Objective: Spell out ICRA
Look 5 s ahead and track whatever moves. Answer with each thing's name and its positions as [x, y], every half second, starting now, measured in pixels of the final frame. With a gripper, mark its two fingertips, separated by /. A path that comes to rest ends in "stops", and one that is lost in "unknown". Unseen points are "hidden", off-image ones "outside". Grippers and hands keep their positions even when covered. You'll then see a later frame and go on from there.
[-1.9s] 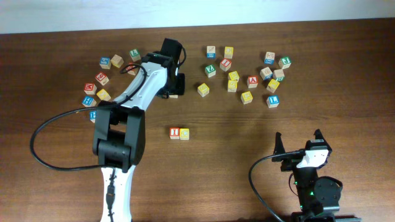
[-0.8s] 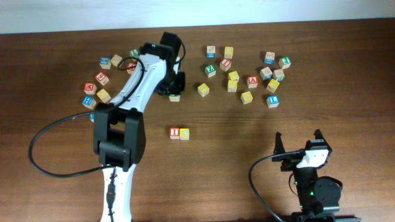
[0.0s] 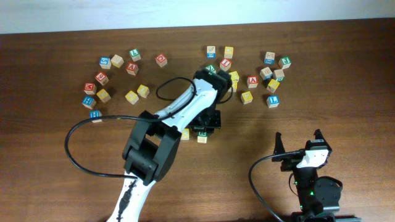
green R block: [202, 137] [199, 135] [194, 132] stops
robot's left gripper: [200, 135]/[205, 135] [193, 132]/[198, 131] [192, 131]/[198, 131] [192, 133]/[200, 133] [151, 96]/[180, 91] [84, 106]/[111, 91] stops
robot's right gripper: [278, 133]/[310, 131] [278, 133]/[310, 131] [278, 133]/[310, 131] [278, 133]/[310, 131] [278, 133]/[310, 131] [278, 133]/[310, 131] [253, 149]/[278, 129] [274, 166]/[302, 130] [266, 66]/[295, 47] [249, 54]/[273, 53] [249, 68]/[272, 72]

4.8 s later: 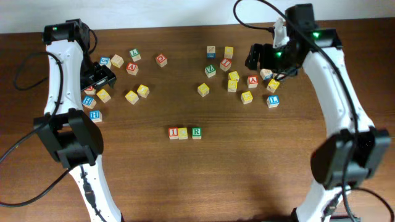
red A block: [252, 81] [252, 81] [252, 81] hidden hidden [246, 97] [229, 113] [216, 126] [215, 129] stops
robot's right gripper: [246, 64]/[273, 69] [246, 69]/[267, 69] [242, 80]/[261, 78] [241, 84]/[258, 83] [247, 84]/[253, 83] [246, 81]/[252, 81] [217, 124]/[223, 123] [210, 130]/[218, 130] [210, 134]/[217, 133] [208, 135]/[220, 134] [212, 136]/[219, 135]

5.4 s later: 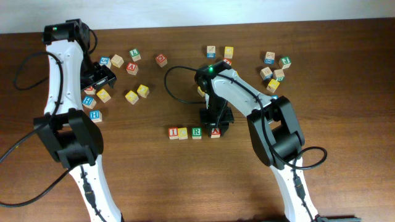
red I block: [173, 133] [173, 133] [173, 133] [173, 133] [173, 133] [173, 133] [175, 133] [177, 134] [180, 134] [182, 134] [185, 134]
yellow C block: [183, 133] [183, 133] [183, 133] [183, 133] [183, 133] [183, 133] [184, 133] [186, 134] [189, 134] [192, 134] [194, 134]
robot's left gripper: [84, 105]/[110, 89] [84, 105]/[110, 89] [84, 105]/[110, 89] [84, 105]/[110, 89] [106, 103]/[127, 89] [117, 128]/[146, 119] [147, 135]/[147, 135] [153, 134]/[153, 134] [172, 134]/[172, 134] [176, 137]/[176, 137] [178, 136]/[178, 136]
robot's right gripper: [210, 136]/[217, 136] [209, 131]/[222, 130] [232, 110]/[268, 105] [333, 93]/[371, 111] [331, 92]/[368, 111] [331, 92]/[368, 111] [331, 92]/[368, 111] [333, 79]/[369, 97] [301, 101]/[325, 111] [244, 124]/[248, 125] [237, 130]/[237, 130]

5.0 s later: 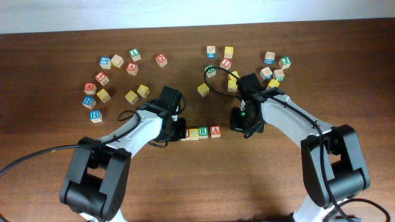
robot's left gripper: [178, 136]/[178, 136] [184, 137]/[184, 137] [184, 137]/[184, 137] [183, 138]/[183, 138] [181, 138]/[181, 138] [155, 128]/[155, 128] [148, 130]/[148, 130] [143, 132]/[143, 132] stops
robot's right gripper: [237, 130]/[237, 130] [227, 134]/[227, 134] [224, 133]/[224, 133] [223, 133]/[223, 133] [222, 133]/[222, 133] [226, 118]/[226, 118] [205, 120]/[205, 120] [204, 124]/[204, 124] [204, 127]/[204, 127] [204, 128]/[205, 128] [207, 114]/[207, 114]

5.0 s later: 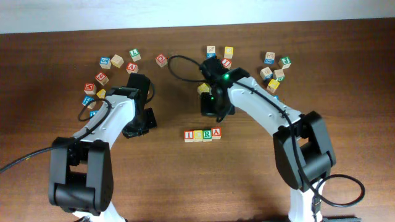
robot's left gripper: [143, 133]/[143, 133] [143, 133]/[143, 133] [143, 133]/[143, 133] [151, 133]/[151, 133] [155, 133]/[155, 133] [169, 135]/[169, 135] [176, 139]/[176, 139] [178, 140]/[178, 140] [178, 140]/[178, 140] [160, 137]/[160, 137] [160, 136]/[160, 136]
robot's right gripper: [210, 114]/[210, 114] [216, 125]/[216, 125] [213, 127]/[214, 127] [213, 129]/[213, 129] [231, 122]/[231, 122] [221, 139]/[222, 139] [219, 137]/[219, 137] [219, 136]/[219, 136] [225, 137]/[225, 137] [217, 151]/[217, 151] [215, 146]/[215, 146]

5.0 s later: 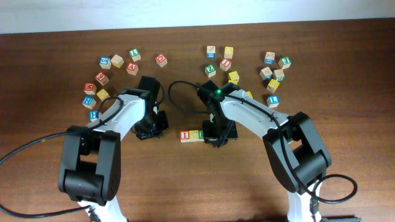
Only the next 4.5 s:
robot's left gripper: [160, 136]/[160, 136] [160, 136]/[160, 136] [160, 136]/[160, 136] [160, 136]/[160, 136] [170, 138]/[170, 138] [174, 139]/[174, 139] [177, 140]/[177, 140] stops
robot's right gripper: [215, 146]/[215, 146] [214, 147]/[214, 147] [213, 146]/[213, 146] [220, 146]/[220, 146] [220, 134]/[220, 134] [216, 137]/[216, 137] [218, 137]/[218, 137] [220, 135]/[220, 135] [218, 138]/[219, 138] [219, 136]/[224, 136]

